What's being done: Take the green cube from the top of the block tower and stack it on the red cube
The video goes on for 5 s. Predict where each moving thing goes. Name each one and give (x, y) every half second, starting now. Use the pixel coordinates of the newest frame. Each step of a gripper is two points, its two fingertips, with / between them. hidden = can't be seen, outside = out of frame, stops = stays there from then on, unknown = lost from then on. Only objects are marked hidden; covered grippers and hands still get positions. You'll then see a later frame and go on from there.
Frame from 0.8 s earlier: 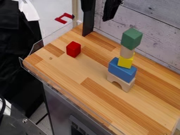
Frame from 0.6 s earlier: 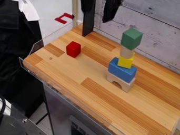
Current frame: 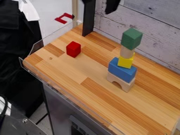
green cube: (132, 39) (132, 39) (132, 39) (132, 39) (132, 39) (127, 37) (114, 24) (87, 19) (77, 28) (76, 36) (75, 39)
black robot gripper: (87, 2)/(110, 12) (109, 3)/(134, 17) (114, 14)/(138, 27) (120, 24)/(143, 37) (125, 30)/(144, 40) (122, 29)/(139, 37) (109, 16)/(125, 23) (81, 13)/(95, 18) (71, 22)/(84, 27) (70, 31)/(82, 35) (70, 33)/(82, 37)

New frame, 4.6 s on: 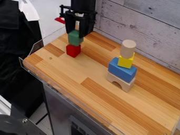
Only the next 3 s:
black robot gripper: (71, 33)/(82, 37) (70, 34)/(82, 38) (70, 35)/(81, 38) (69, 35)/(81, 39) (68, 29)/(82, 33) (66, 12)/(85, 18) (64, 2)/(87, 9)

